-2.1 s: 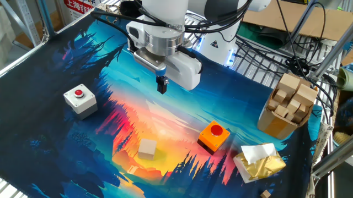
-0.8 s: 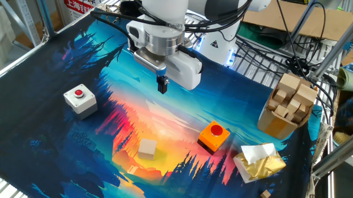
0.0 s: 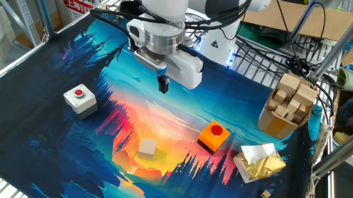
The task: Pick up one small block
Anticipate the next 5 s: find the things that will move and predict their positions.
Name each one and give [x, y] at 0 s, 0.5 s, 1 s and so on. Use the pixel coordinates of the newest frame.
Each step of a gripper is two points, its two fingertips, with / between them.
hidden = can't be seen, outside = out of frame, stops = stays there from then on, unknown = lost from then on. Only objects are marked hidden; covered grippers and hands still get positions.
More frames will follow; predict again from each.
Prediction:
robot gripper: [162, 91]/[164, 92] [163, 91]/[166, 92] [164, 91]/[166, 92] [165, 94]/[167, 95] [166, 98]/[168, 100] [167, 106]/[169, 107] [165, 108]/[168, 110] [163, 111]/[166, 112] stops

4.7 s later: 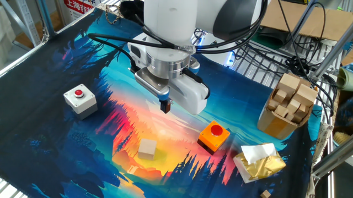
robot gripper: [163, 111]/[166, 112] [163, 111]/[166, 112] [162, 113]/[165, 115] [158, 123]/[161, 125] [155, 130]/[158, 132] [152, 137]/[155, 139] [150, 140]/[153, 142] [149, 142]/[152, 143] [146, 143]/[154, 146] [141, 144]/[157, 150] [139, 144]/[158, 152]

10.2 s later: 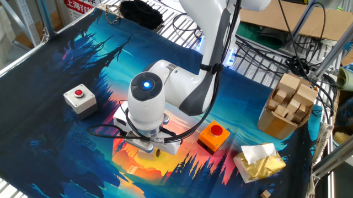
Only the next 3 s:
wooden cube: [147, 149] [146, 148] [146, 148] [147, 144] [148, 141] [150, 136] [150, 136]
robot gripper: [136, 148]/[157, 157] [139, 149]/[154, 155] [139, 148]/[154, 154] [140, 143]/[156, 150] [141, 139]/[157, 146] [143, 134]/[158, 142] [143, 134]/[158, 142]

